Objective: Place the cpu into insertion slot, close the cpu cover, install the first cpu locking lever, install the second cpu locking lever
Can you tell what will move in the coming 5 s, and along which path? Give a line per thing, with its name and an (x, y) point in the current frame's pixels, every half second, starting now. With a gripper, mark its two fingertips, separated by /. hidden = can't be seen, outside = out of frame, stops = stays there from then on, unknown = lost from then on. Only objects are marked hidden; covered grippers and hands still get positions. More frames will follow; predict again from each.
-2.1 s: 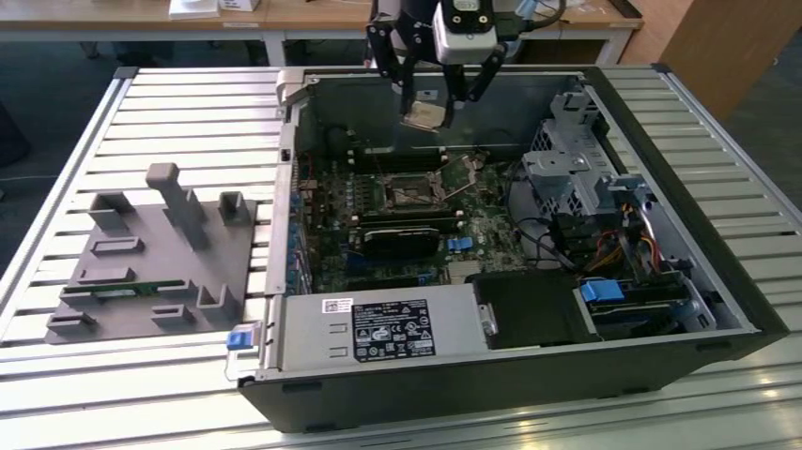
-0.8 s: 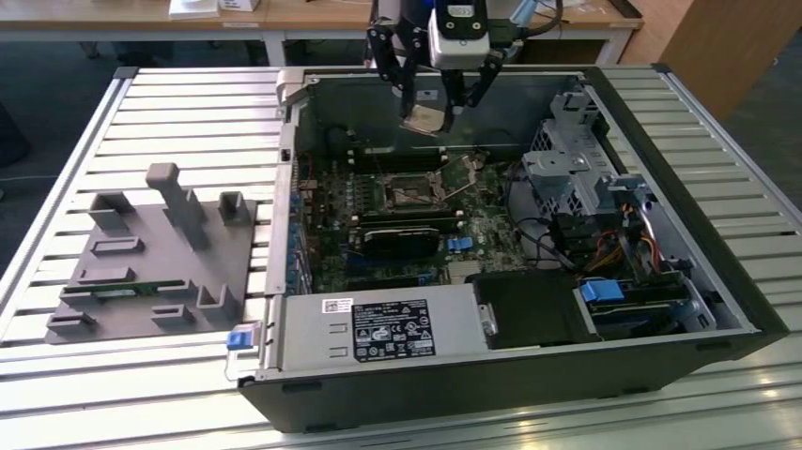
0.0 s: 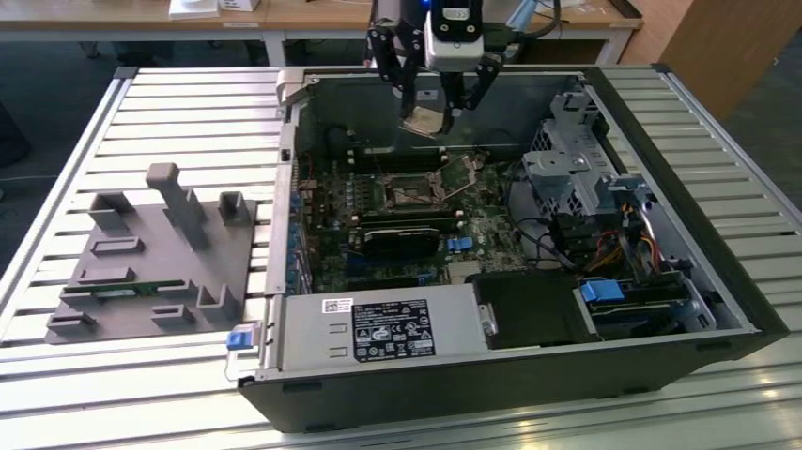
silver CPU chip: (424, 121) (423, 122) (422, 124) (422, 125) (421, 126) (421, 127) (421, 128) (420, 130) (419, 134) stops
gripper: (443, 143)/(409, 131) (442, 145)/(409, 132) (442, 146)/(409, 133) (441, 147)/(409, 133) (441, 148)/(410, 134) (441, 149)/(410, 134) (440, 151)/(410, 136) (439, 154)/(411, 137) (438, 157)/(411, 139) (437, 160)/(411, 142) (437, 163)/(411, 145)

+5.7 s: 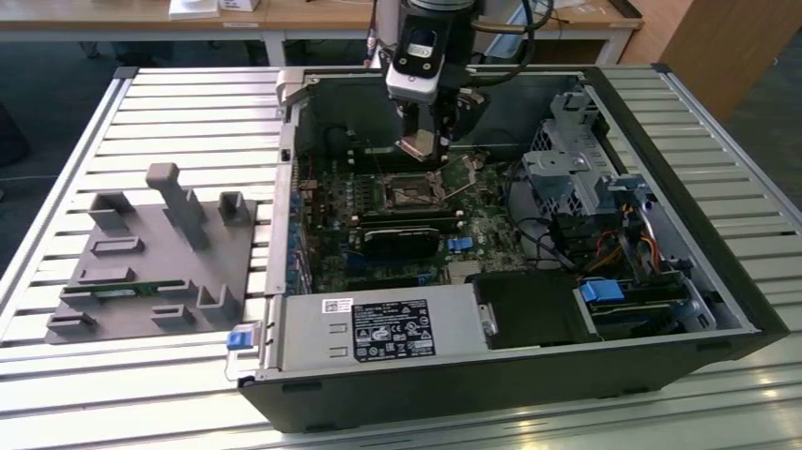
silver CPU chip: (419, 144) (419, 147) (419, 149) (419, 151) (418, 153) (417, 155) (417, 157) stops
gripper: (436, 168)/(411, 149) (435, 170)/(411, 151) (435, 172)/(411, 153) (435, 174)/(411, 156) (434, 176)/(411, 158) (434, 178)/(411, 159) (434, 179)/(410, 161) (433, 181)/(410, 162) stops

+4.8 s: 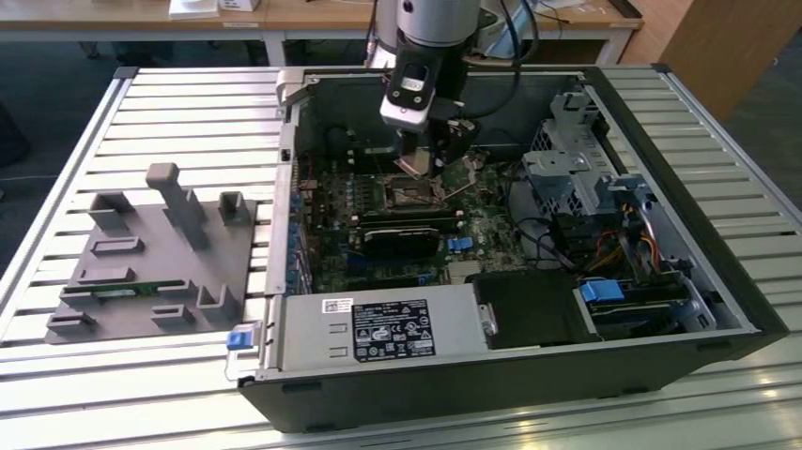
silver CPU chip: (416, 162) (415, 165) (415, 166) (415, 168) (414, 170) (414, 173) stops
gripper: (432, 185)/(410, 166) (431, 187)/(411, 167) (430, 189)/(412, 168) (428, 191)/(412, 169) (427, 193)/(413, 170) (426, 196)/(413, 173) stops

